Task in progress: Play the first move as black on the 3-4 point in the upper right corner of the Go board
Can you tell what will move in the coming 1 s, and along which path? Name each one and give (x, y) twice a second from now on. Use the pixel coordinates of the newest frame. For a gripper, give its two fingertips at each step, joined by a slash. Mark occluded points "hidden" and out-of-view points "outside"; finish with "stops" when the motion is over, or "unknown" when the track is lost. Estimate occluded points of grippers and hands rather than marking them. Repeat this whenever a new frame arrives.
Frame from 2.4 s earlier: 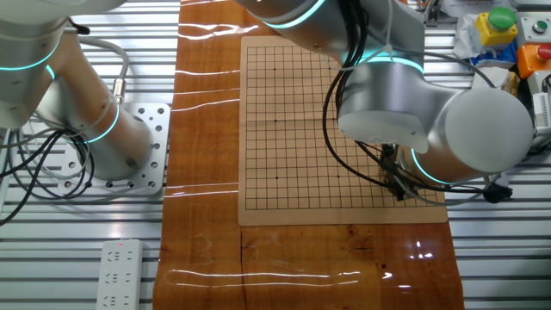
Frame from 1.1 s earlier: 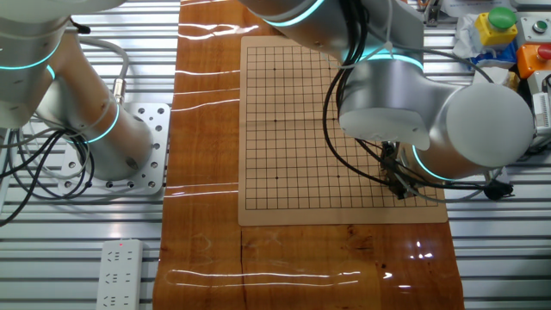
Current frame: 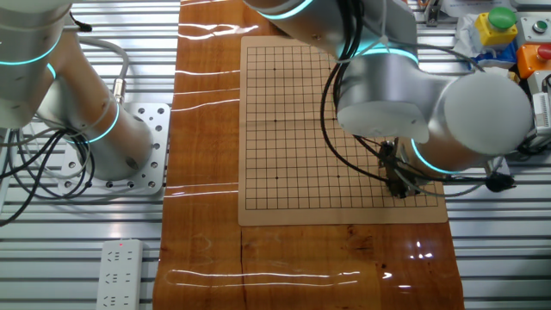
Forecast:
gripper: (383, 174)/(389, 190) (383, 172)/(388, 189) (382, 172)/(384, 180)

